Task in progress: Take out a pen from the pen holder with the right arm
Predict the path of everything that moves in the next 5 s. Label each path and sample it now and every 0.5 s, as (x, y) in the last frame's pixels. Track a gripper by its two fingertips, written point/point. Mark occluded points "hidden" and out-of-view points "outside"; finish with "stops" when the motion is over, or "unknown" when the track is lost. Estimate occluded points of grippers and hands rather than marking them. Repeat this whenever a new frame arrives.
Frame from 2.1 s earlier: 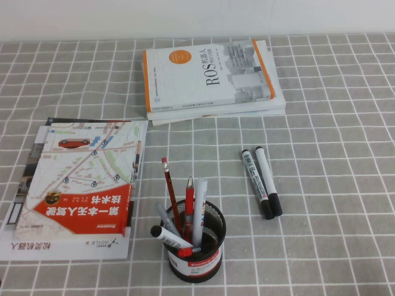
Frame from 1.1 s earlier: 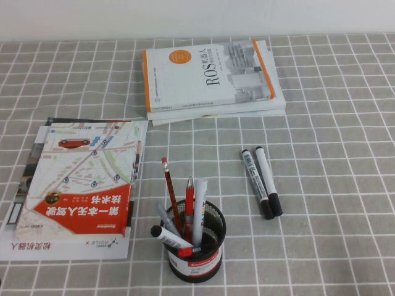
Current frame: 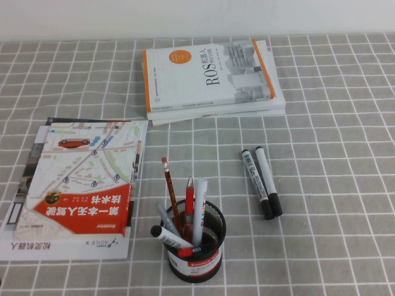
black pen with red cap: (196, 250) (196, 250) (196, 250) (196, 250) (196, 250) (196, 250) (196, 250) (195, 249) (192, 247) (198, 226) (216, 186)
black mesh pen holder: (194, 241) (194, 241) (194, 241) (194, 241) (194, 241) (194, 241) (194, 241) (192, 244) (188, 250) stops
black robot gripper: outside (273, 164)/(275, 173) (255, 182)/(247, 207) (234, 205)/(220, 244) (202, 248)/(194, 290) (187, 237)/(173, 275) (181, 232)/(167, 262) (179, 232)/(171, 252) (179, 228)/(175, 240) (186, 201)/(179, 214) (198, 153)/(191, 163)

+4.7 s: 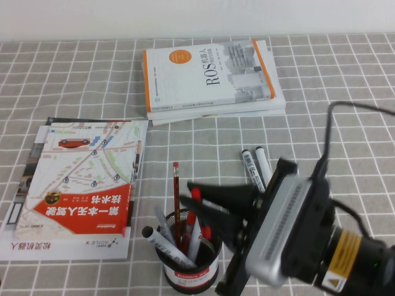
black pen with red cap: (201, 215) (226, 168) (308, 175) (297, 173) (286, 178) (283, 182) stops
black robot gripper: (188, 184)/(180, 199) (204, 131)/(199, 139) (297, 131)/(294, 139) (289, 134)/(285, 142) (281, 146)/(276, 153) (280, 154)/(272, 158) (290, 132)/(269, 135) (307, 139)/(296, 148) (330, 170)/(335, 193) (364, 194)/(367, 233) outside

